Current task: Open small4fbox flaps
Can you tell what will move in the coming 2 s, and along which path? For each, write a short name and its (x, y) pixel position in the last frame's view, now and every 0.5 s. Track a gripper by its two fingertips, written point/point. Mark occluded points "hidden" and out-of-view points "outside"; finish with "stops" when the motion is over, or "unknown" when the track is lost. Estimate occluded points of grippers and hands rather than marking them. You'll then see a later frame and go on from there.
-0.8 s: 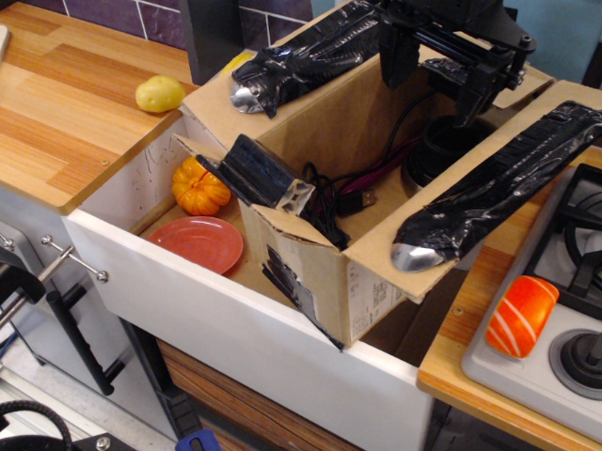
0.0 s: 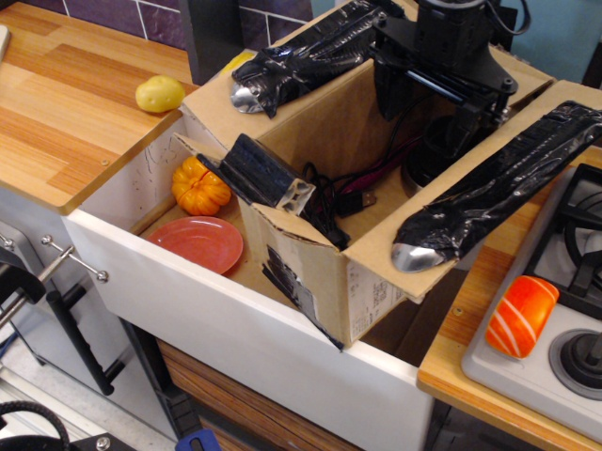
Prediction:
cardboard box with taped flaps: (381, 164) (393, 161) (405, 157) (414, 155) (418, 154)
black robot gripper: (388, 119)/(450, 158) (403, 78)/(464, 119) (418, 37)/(479, 80) (427, 20)/(484, 65) (430, 19)/(484, 65)

